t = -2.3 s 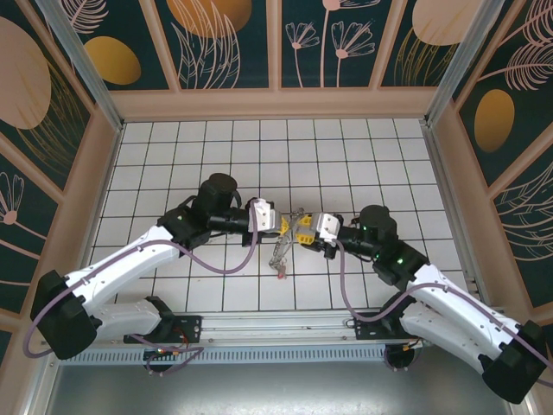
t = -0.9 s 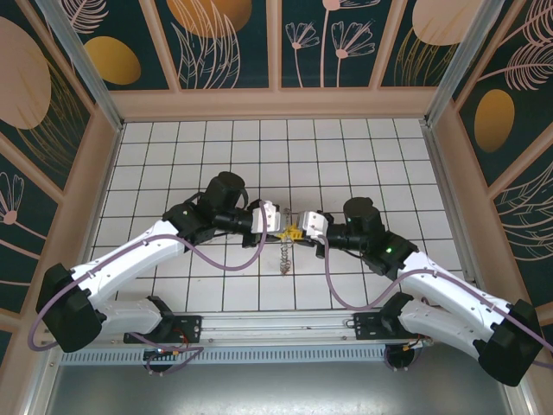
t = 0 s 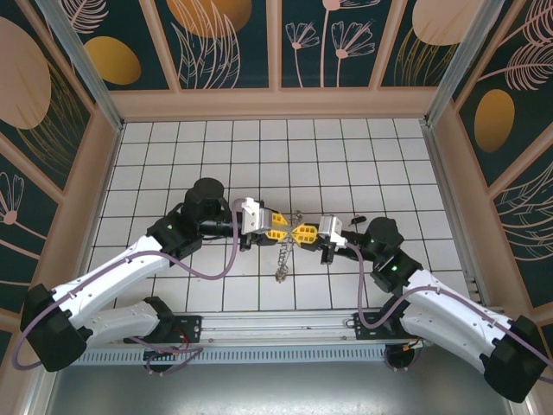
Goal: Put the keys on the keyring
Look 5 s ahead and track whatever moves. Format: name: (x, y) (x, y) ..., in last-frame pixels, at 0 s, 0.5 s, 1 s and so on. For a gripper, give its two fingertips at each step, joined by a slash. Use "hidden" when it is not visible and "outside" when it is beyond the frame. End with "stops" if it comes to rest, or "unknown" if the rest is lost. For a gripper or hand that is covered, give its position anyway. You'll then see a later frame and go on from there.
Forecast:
key with red tag: (281, 276) (285, 272) (283, 266) (285, 273) (284, 274) (272, 261) (276, 277) (279, 276) (290, 275) (282, 275) (279, 275)
robot's left gripper: (287, 225)/(287, 234) (284, 227)/(283, 244) (284, 231)/(283, 246) (285, 238)/(285, 239) (279, 231)/(279, 232) (276, 233)/(276, 234) (277, 235)/(277, 236) (274, 229)/(274, 242) (279, 229)/(279, 243) (283, 238)/(283, 240) (281, 234)/(281, 234)
robot's right gripper: (292, 233)/(292, 233) (291, 233)/(291, 233) (290, 235)/(290, 235) (287, 238)/(287, 238) (290, 239)/(292, 229) (287, 240)/(288, 229) (281, 240)/(282, 233) (281, 236)/(281, 236) (284, 238)/(284, 238) (283, 237)/(283, 236) (289, 244)/(290, 232)

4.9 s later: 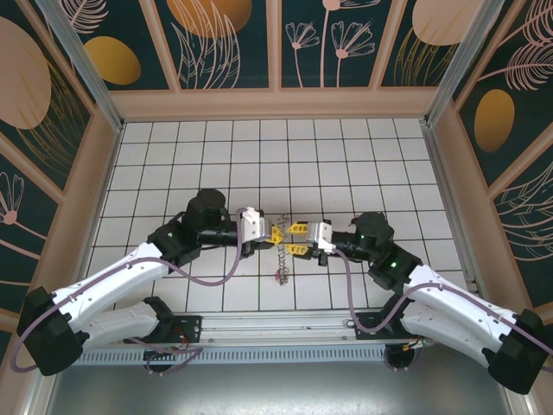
metal keyring plate with small rings: (283, 246) (277, 233) (279, 222) (282, 224) (282, 227) (279, 225) (276, 224) stops
key with red tag: (280, 277) (277, 267) (276, 246) (275, 250) (276, 251) (275, 250) (274, 249) stops
key with black tag: (357, 220) (357, 220) (357, 220) (357, 220) (354, 221) (336, 221) (318, 220) (324, 235) (333, 242) stops
robot's left gripper: (282, 237)/(282, 238) (275, 224)/(275, 225) (276, 216)/(277, 217) (279, 215)/(280, 215) (280, 217)/(280, 218) (279, 218)/(279, 219) (277, 218)/(277, 219) (271, 216)/(272, 216) stops
robot's right gripper: (285, 244)/(287, 232) (303, 224)/(317, 202) (365, 206)/(380, 213) (360, 218)/(373, 225) (358, 216)/(361, 218) (354, 210)/(354, 210) (323, 219)/(323, 219) (322, 238)/(330, 238) (329, 229)/(337, 230) (326, 237)/(339, 237) (331, 246)/(340, 246)

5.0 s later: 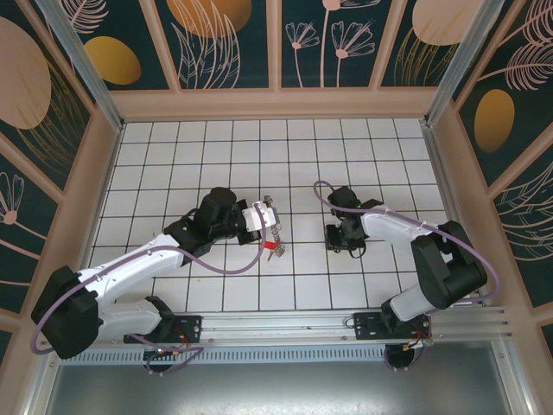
key with black tag: (333, 244) (334, 245) (334, 245) hidden hidden (311, 250) stops
robot's right gripper: (331, 246)/(340, 246) (331, 243)/(344, 243) (332, 246)/(339, 246) (322, 234)/(326, 233) (314, 235)/(317, 235) (315, 253)/(317, 253) (315, 249)/(320, 249) (311, 255)/(321, 254) (315, 237)/(323, 238) (313, 243)/(319, 244) (315, 243)/(315, 243)

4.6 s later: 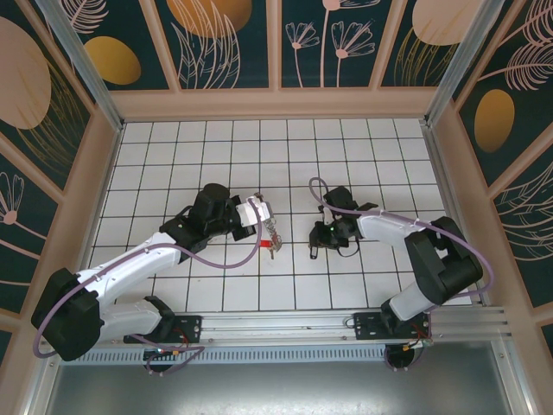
metal keyring plate with small rings: (268, 220) (268, 220) (271, 219) (275, 216) stops
key with red tag: (269, 247) (269, 247) (274, 247) (281, 245) stops
key with black tag: (313, 250) (311, 244) (302, 221) (290, 230) (284, 223) (281, 219) (280, 214) (281, 213) stops
robot's left gripper: (265, 211)/(265, 212) (265, 212)/(265, 213) (270, 210)/(270, 210) (273, 210)/(274, 211) (273, 210)/(274, 211) (274, 209)/(274, 210) (275, 209)/(276, 210) (275, 208)/(275, 209) stops
robot's right gripper: (313, 243)/(318, 244) (314, 242)/(314, 242) (307, 218)/(307, 218) (291, 223)/(291, 223) (285, 218)/(285, 218) (282, 215)/(282, 215) (282, 208)/(282, 208) (283, 208)/(283, 208) (283, 207)/(284, 207) (283, 206)/(283, 206) (287, 202)/(287, 202)

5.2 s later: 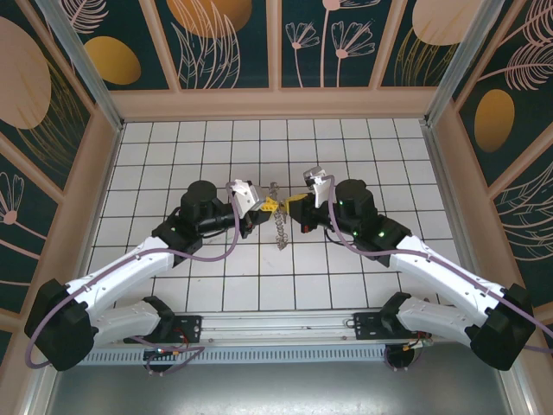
metal keyring plate with small rings: (278, 214) (279, 214) (281, 219) (282, 225) (281, 229) (283, 229) (285, 228) (285, 229) (284, 229) (285, 229) (290, 234)
key with red tag: (282, 245) (284, 244) (286, 248) (285, 256) (282, 260) (282, 258) (283, 256) (287, 259) (286, 259) (284, 258) (291, 269)
key with black tag: (283, 210) (285, 214) (286, 216) (286, 220) (285, 223) (285, 224) (286, 224) (287, 225) (286, 226) (289, 229) (295, 233)
robot's left gripper: (276, 205)/(277, 206) (278, 206)/(278, 207) (279, 209)/(280, 210) (280, 216)/(280, 217) (281, 219)/(281, 220) (282, 221)/(282, 222) (275, 211)/(277, 222) (277, 212)/(278, 224) (285, 220)/(285, 223) (286, 221)/(286, 222) (291, 224)/(291, 225)
robot's right gripper: (286, 202)/(286, 202) (286, 211)/(289, 207) (292, 215)/(297, 205) (289, 224)/(290, 214) (287, 222)/(288, 215) (285, 223)/(285, 221) (288, 221)/(288, 221) (289, 221)/(289, 221) (288, 222)/(288, 222) (289, 226)/(290, 220) (295, 230)/(296, 225)

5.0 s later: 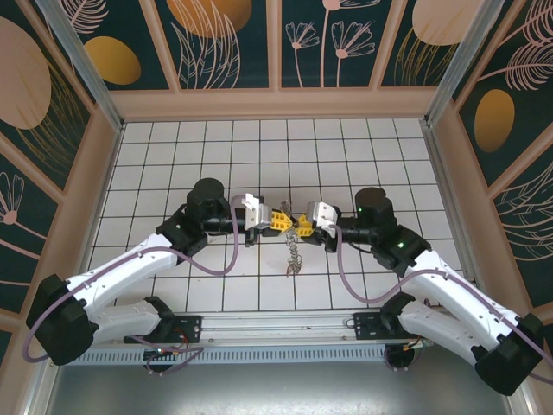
key with red tag: (291, 269) (290, 269) (288, 265) (281, 258) (308, 265) (288, 266) (285, 266) (291, 260) (298, 264) stops
robot's right gripper: (295, 230)/(296, 224) (306, 234)/(308, 221) (301, 228)/(301, 228) (298, 232)/(298, 231) (307, 229)/(309, 219) (302, 225)/(302, 224) (292, 233)/(292, 233) (309, 226)/(312, 216) (302, 226)/(303, 217) (300, 221)/(300, 221) (301, 223)/(302, 222)

